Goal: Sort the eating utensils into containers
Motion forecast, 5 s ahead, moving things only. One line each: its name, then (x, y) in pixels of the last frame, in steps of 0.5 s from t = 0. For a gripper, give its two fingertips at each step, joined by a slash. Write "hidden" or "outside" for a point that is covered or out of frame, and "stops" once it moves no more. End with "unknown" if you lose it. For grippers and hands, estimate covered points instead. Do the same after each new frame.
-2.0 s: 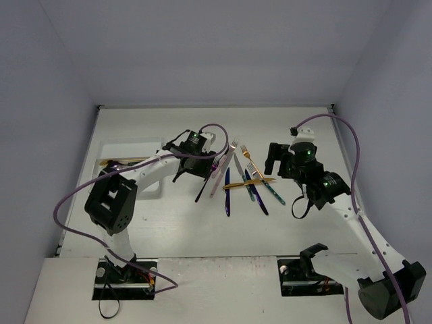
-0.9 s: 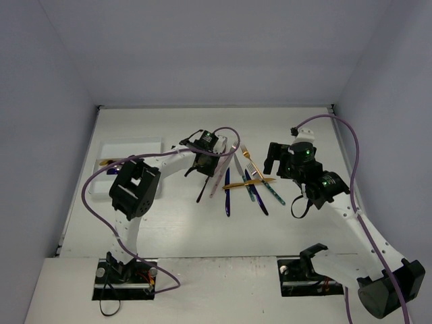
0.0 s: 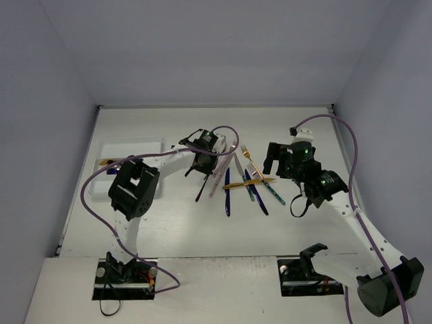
blue-purple metal fork: (207, 174) (199, 160) (157, 155) (136, 171) (122, 182) stops
iridescent purple fork: (207, 179) (207, 179) (207, 179) (207, 179) (207, 179) (207, 179) (207, 179) (207, 179) (207, 179) (202, 178) (182, 174)
robot's left gripper: (210, 174)/(210, 174) (208, 167)/(208, 167) (167, 162)/(167, 162) (142, 184)/(142, 184) (134, 184)/(134, 184) (137, 184)/(137, 175) (162, 152)/(172, 146) (200, 168)/(211, 171) (203, 173)/(210, 175) (208, 174)/(208, 174) (180, 156)/(180, 156)

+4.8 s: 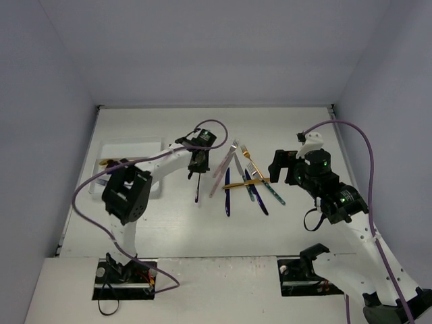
iridescent purple fork: (200, 178) (155, 168) (132, 177) (127, 183) stops
green-handled fork: (267, 184) (267, 184) (267, 184) (267, 184) (267, 184) (267, 184) (267, 184) (265, 184) (259, 176) (242, 163) (227, 158)
robot's left gripper: (201, 172)/(201, 172) (146, 162)/(146, 162) (116, 179)/(116, 179) (115, 183)/(115, 176) (131, 156)/(139, 148) (150, 165)/(164, 162) (153, 165)/(167, 163) (155, 167)/(169, 165) (158, 169)/(172, 166) (183, 162)/(194, 159) (213, 160)/(224, 156)
robot's right gripper: (270, 167)/(295, 166) (271, 168)/(296, 166) (272, 167)/(297, 165) (272, 167)/(298, 165) (262, 174)/(287, 172) (255, 182)/(276, 182) (259, 188)/(276, 189) (265, 191)/(275, 192) (270, 189)/(271, 189) (244, 168)/(245, 168) (228, 170)/(229, 169)

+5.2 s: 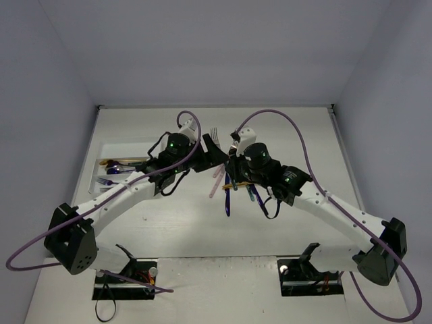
green-handled fork: (224, 159) (223, 157) (162, 157) (124, 177) (125, 184) stops
pink-handled fork: (225, 159) (225, 159) (225, 159) (225, 159) (225, 159) (225, 159) (225, 159) (226, 158) (222, 156) (219, 154) (205, 157)
robot's left gripper: (217, 161)/(226, 157) (224, 156)/(224, 156) (165, 156)/(165, 156) (121, 175)/(121, 175) (119, 186)/(121, 173) (164, 137)/(179, 134) (207, 150)/(220, 155) (213, 158)/(226, 163) (212, 159)/(221, 163) (216, 161)/(217, 161) (206, 163)/(207, 163)
robot's right gripper: (227, 168)/(228, 168) (224, 167)/(227, 165) (232, 164)/(256, 157) (250, 163)/(274, 159) (251, 167)/(276, 162) (251, 167)/(276, 162) (254, 168)/(279, 163) stops

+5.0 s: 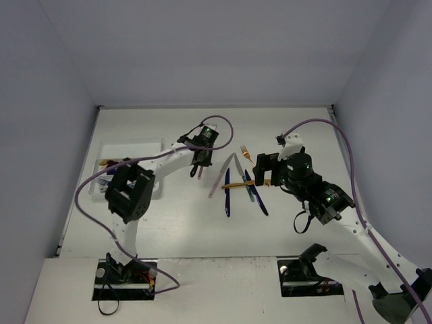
pink-handled fork: (205, 157) (151, 166) (130, 174) (129, 177) (131, 178) (132, 178) (132, 178) (132, 178) hidden hidden (132, 178)
gold fork: (255, 165) (255, 165) (255, 165) (255, 165) (255, 165) (255, 165) (255, 165) (252, 163) (250, 154) (236, 142) (216, 141)
robot's left gripper: (204, 162)/(204, 162) (148, 167)/(149, 166) (127, 180)/(127, 180) (125, 182)/(126, 178) (121, 178)/(125, 164) (110, 167)/(129, 157) (122, 171)/(144, 168) (124, 171)/(146, 169) (129, 171)/(150, 169) (151, 165)/(169, 164) (191, 159)/(207, 158)
robot's right gripper: (254, 169)/(279, 164) (255, 169)/(279, 163) (256, 171)/(281, 165) (257, 171)/(281, 165) (251, 170)/(275, 164) (255, 163)/(269, 161) (251, 165)/(260, 164) (250, 160)/(251, 160) (250, 151)/(250, 151) (236, 130)/(236, 130) (210, 134)/(210, 134)

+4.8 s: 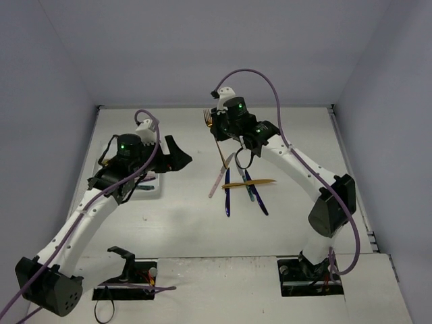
gold fork: (216, 138) (216, 145) (215, 151) (186, 154) (150, 158) (134, 170) (123, 178) (125, 179) (127, 181) (130, 186) (130, 186)
robot's left gripper: (174, 160)/(190, 159) (206, 160)/(219, 160) (219, 160)/(219, 160) (213, 164)/(213, 164) (159, 160)/(159, 160) (129, 173)/(129, 173) (126, 177)/(126, 177) (128, 177)/(128, 177) (128, 175)/(126, 168) (128, 178)/(125, 165) (179, 145)/(192, 139)
robot's right gripper: (213, 130)/(213, 130) (212, 139)/(212, 139) (215, 142)/(215, 142) (221, 144)/(239, 144) (266, 144)/(290, 148) (269, 151)/(293, 153) (271, 153)/(296, 154) (274, 156)/(300, 157) (276, 158)/(302, 159) (276, 158)/(301, 159) (272, 159)/(297, 161)

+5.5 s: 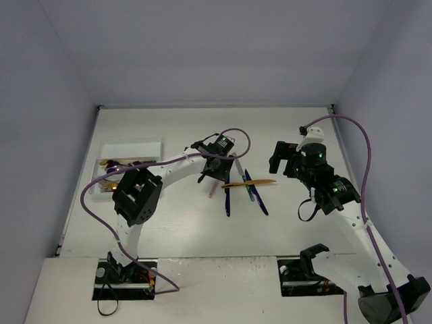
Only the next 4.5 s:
pink-handled knife: (221, 175) (220, 175) (205, 164) (169, 147) (132, 143) (128, 148) stops
robot's left gripper: (210, 175)/(221, 179) (213, 179)/(220, 182) (212, 180)/(213, 180) (163, 144)/(163, 143) (145, 145)/(145, 144) (136, 150)/(136, 148) (139, 139)/(142, 128) (213, 150)/(226, 156) (241, 184)/(248, 195) (240, 184)/(245, 194)
robot's right gripper: (271, 160)/(296, 162) (270, 161)/(295, 163) (271, 161)/(296, 163) (273, 161)/(297, 162) (277, 160)/(302, 161) (280, 160)/(307, 161) (281, 160)/(307, 161) (282, 156)/(309, 156) (295, 153)/(324, 153) (296, 156)/(325, 156)

